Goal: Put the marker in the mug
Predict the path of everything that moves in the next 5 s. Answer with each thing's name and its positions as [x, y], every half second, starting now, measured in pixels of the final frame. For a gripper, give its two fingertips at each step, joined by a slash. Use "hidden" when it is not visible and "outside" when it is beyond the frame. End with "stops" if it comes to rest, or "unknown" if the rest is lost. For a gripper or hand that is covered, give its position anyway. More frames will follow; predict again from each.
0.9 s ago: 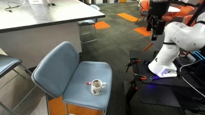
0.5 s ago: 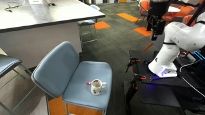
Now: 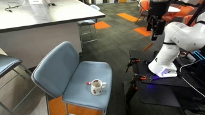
gripper: [148, 31]/[153, 40] [140, 34]/[144, 43] [116, 49]/[117, 58] [98, 63]/[93, 72] [95, 70]/[93, 78] [96, 70]/[94, 77] [94, 70]/[90, 77] [92, 75]/[89, 82] [91, 78]/[88, 85] [91, 82]/[89, 87] [90, 84]/[89, 85]

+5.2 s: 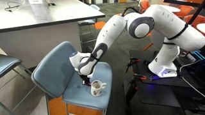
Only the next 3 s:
red marker: [91, 85] [87, 83] [87, 82] [90, 82] [94, 83] [93, 81] [97, 85]
gripper: [89, 84]/[89, 85] [84, 81]/[84, 82] [83, 80]/[82, 82] [86, 79]/[85, 81] [91, 80]/[90, 82] [91, 77]/[89, 79] [92, 78]/[91, 82]

